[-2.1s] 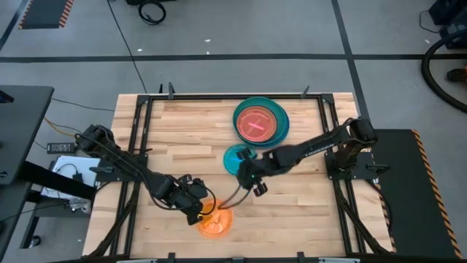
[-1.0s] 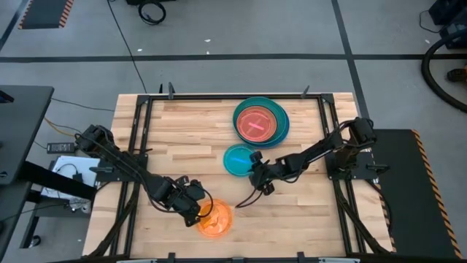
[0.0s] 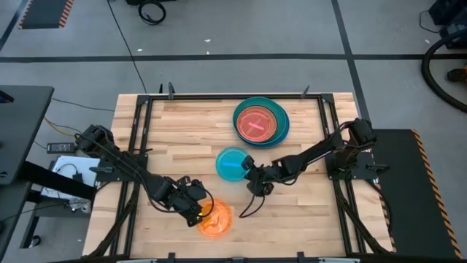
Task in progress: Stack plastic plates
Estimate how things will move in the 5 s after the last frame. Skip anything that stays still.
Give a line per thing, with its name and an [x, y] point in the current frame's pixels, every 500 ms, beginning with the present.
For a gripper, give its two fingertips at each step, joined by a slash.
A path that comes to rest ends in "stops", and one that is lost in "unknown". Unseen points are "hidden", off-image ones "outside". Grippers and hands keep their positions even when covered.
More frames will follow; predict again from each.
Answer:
small translucent blue plate: [233, 164] [232, 146] [246, 130] [249, 129] [253, 128] stops
translucent orange plate: [214, 218] [214, 218] [214, 218] [214, 218] [214, 218] [214, 218] [214, 218] [214, 217] [214, 216] [219, 207] [223, 196]
robot's left gripper: [199, 198]/[202, 208] [199, 198]/[202, 208] [199, 198]/[202, 208] [199, 198]/[202, 208] [199, 197]/[203, 207] [199, 198]/[202, 208] [199, 200]/[204, 208] [199, 203]/[204, 209] [205, 198]/[206, 200] [208, 191]/[208, 191] [212, 179]/[212, 179]
robot's right gripper: [245, 176]/[245, 176] [242, 161]/[242, 161] [249, 145]/[249, 145] [254, 139]/[254, 139] [256, 141]/[256, 137] [251, 155]/[250, 148] [248, 181]/[247, 174] [248, 191]/[246, 183] [248, 200]/[246, 192] [256, 193]/[254, 185] [258, 189]/[257, 181]

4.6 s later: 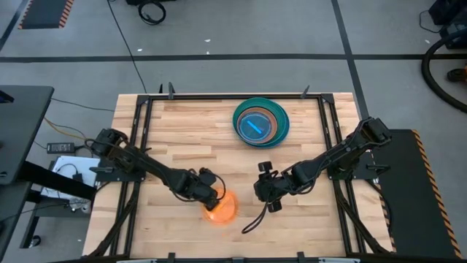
translucent orange plate: [220, 205] [224, 194] [229, 180] [235, 172] [236, 163] [235, 154] [234, 145] [228, 147] [223, 150] [224, 151] [224, 155]
robot's left gripper: [209, 190]/[209, 190] [213, 177]/[213, 177] [216, 168]/[216, 168] [227, 159]/[227, 159] [230, 152]/[230, 152] [235, 143]/[235, 143] [235, 131]/[235, 131] [233, 126]/[233, 127] [219, 134]/[222, 139] [212, 138]/[215, 142] [213, 146]/[213, 146]
robot's right gripper: [257, 193]/[255, 185] [258, 189]/[257, 181] [261, 187]/[260, 180] [266, 188]/[266, 181] [269, 184]/[269, 179] [271, 183]/[271, 178] [275, 184]/[274, 180] [277, 174]/[277, 170] stops

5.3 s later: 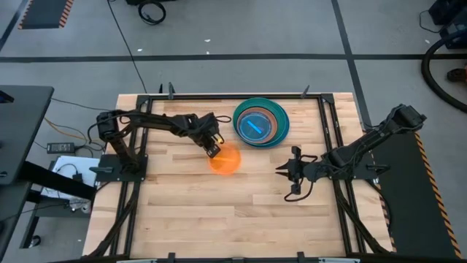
translucent orange plate: [224, 159] [232, 156] [240, 152] [250, 131] [256, 123] stops
robot's left gripper: [214, 147]/[214, 147] [221, 144]/[221, 144] [230, 136]/[230, 136] [238, 116]/[238, 116] [245, 112]/[245, 112] [244, 113]/[245, 115] [246, 114]/[248, 120] [243, 133]/[244, 140] [225, 146]/[225, 153] [205, 161]/[204, 169] [191, 165]/[189, 173]
robot's right gripper: [276, 172]/[276, 169] [278, 168]/[278, 165] [282, 168]/[282, 164] [281, 168]/[282, 165] [280, 168]/[280, 165] [280, 170]/[280, 167] [280, 172]/[281, 169] [277, 162]/[277, 159] [280, 144]/[280, 143] [287, 135]/[287, 134] [289, 135]/[290, 134]

